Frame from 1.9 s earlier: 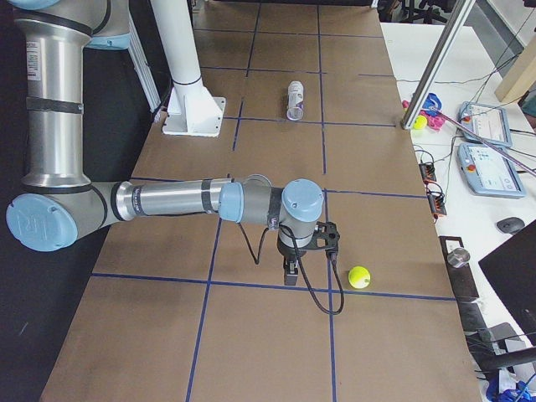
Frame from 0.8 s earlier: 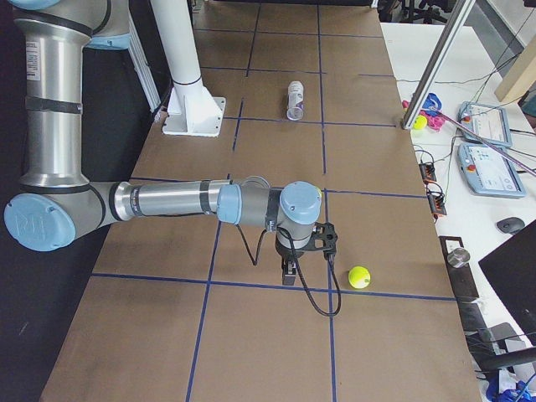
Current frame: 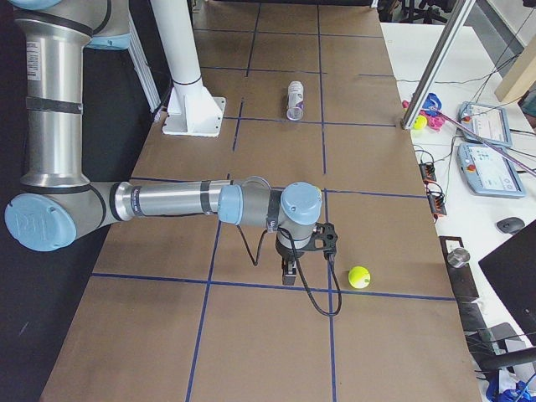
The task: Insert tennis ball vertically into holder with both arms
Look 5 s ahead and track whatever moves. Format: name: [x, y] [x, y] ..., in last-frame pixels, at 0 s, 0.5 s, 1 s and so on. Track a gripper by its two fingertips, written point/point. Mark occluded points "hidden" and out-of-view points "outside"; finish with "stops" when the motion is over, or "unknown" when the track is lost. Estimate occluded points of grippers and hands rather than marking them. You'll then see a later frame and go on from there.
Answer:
robot's left gripper: outside outside/[291, 4] [305, 18]/[295, 21] [315, 39]/[301, 42] [311, 65]/[295, 69] [309, 86]/[292, 92] [309, 95]/[292, 100] [304, 103]/[285, 106] [303, 105]/[285, 108] stops
robot's right gripper: [286, 249]/[287, 278] [290, 244]/[292, 274] [288, 237]/[291, 267] [292, 232]/[292, 261] stops

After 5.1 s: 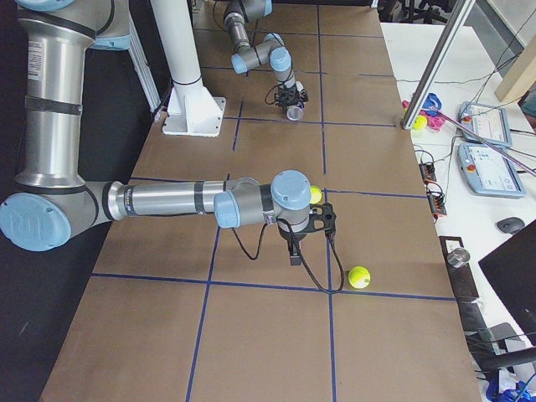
robot's left gripper: [302, 108]/[284, 111] [303, 111]/[285, 114] [303, 113]/[287, 115] [304, 111]/[290, 113] [311, 108]/[296, 113] [315, 98]/[301, 106] [315, 85]/[301, 91] [306, 88]/[294, 94] [305, 91]/[294, 97] stops
robot's right gripper: [293, 230]/[296, 259] [293, 231]/[295, 259] [293, 231]/[295, 259] [293, 231]/[295, 259] [293, 230]/[295, 258] [297, 220]/[303, 247] [299, 214]/[307, 240] [301, 212]/[311, 237] [302, 209]/[312, 235] [302, 209]/[313, 234] [308, 201]/[317, 225]

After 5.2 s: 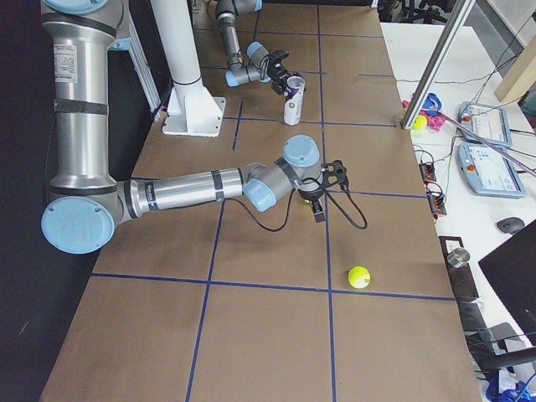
yellow tennis ball: [312, 195] [312, 195] [312, 195] [312, 195] [312, 195] [312, 195] [313, 193] [314, 190] [321, 156] [317, 120] [304, 84]
robot's right gripper: [313, 194]/[320, 218] [318, 184]/[324, 206] [319, 179]/[324, 199] [312, 186]/[316, 205] [311, 183]/[315, 202] [311, 185]/[315, 203] [312, 188]/[316, 206] [314, 185]/[317, 199] [323, 152]/[325, 165] [321, 105]/[320, 119] [307, 69]/[303, 83]

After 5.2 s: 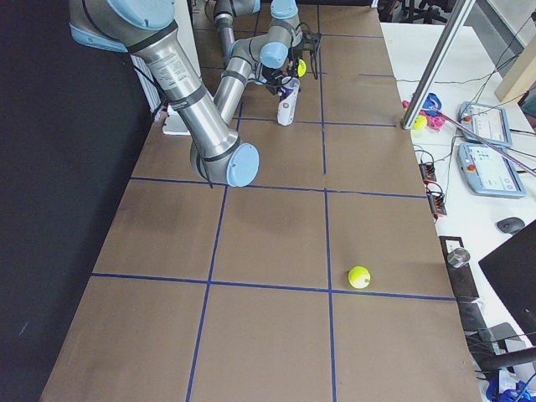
yellow tennis ball: [297, 68] [295, 71] [292, 73] [290, 76] [287, 89] [285, 102] [282, 115] stops
robot's right gripper: [300, 64]/[296, 77] [294, 67]/[290, 79] [292, 70]/[288, 82] [293, 72]/[289, 84] [293, 70]/[288, 85] [293, 68]/[288, 85] [299, 71]/[294, 88] [320, 96]/[318, 113] [344, 136]/[347, 153] [361, 188]/[369, 207] [359, 234]/[369, 256]

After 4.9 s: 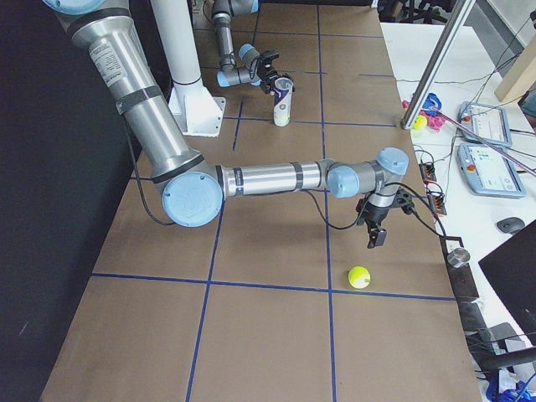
yellow tennis ball: [359, 277] [359, 277] [359, 277] [359, 277] [359, 277] [355, 262] [339, 204] [323, 147] [304, 108] [289, 79] [287, 77]
robot's right gripper: [359, 225]/[370, 246] [356, 255]/[368, 277] [353, 262]/[366, 283] [350, 264]/[363, 284] [350, 268]/[364, 287] [354, 273]/[364, 287] [361, 234]/[370, 247] [324, 144]/[326, 156] [297, 93]/[295, 105] [288, 74]/[285, 86] [287, 70]/[284, 82]

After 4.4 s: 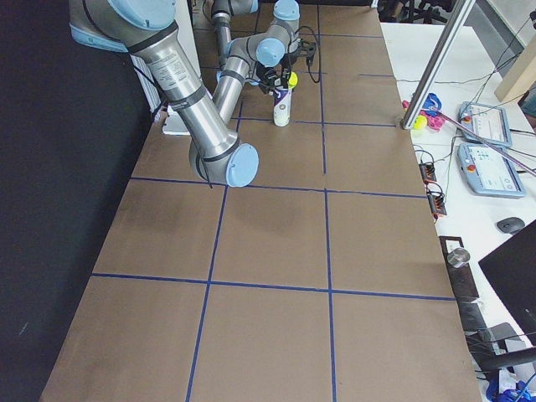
yellow tennis ball: [289, 80] [288, 77] [286, 75] [285, 86] [283, 98] [282, 107] [282, 107] hidden hidden hidden [282, 107]
robot's left gripper: [292, 93]/[278, 99] [292, 93]/[277, 99] [292, 93]/[277, 99] [292, 92]/[277, 99] [292, 93]/[277, 99] [292, 88]/[276, 93] [289, 70]/[273, 74] [288, 56]/[272, 59] [310, 53]/[298, 59] [331, 47]/[323, 56] [346, 32]/[340, 43]
robot's right gripper: [289, 76]/[286, 89] [288, 70]/[285, 82] [287, 71]/[284, 82] [286, 70]/[283, 83] [287, 69]/[283, 84] [298, 66]/[294, 83] [318, 69]/[314, 87] [333, 93]/[332, 112] [345, 122]/[348, 142] [353, 150]/[358, 172] [352, 171]/[358, 196]

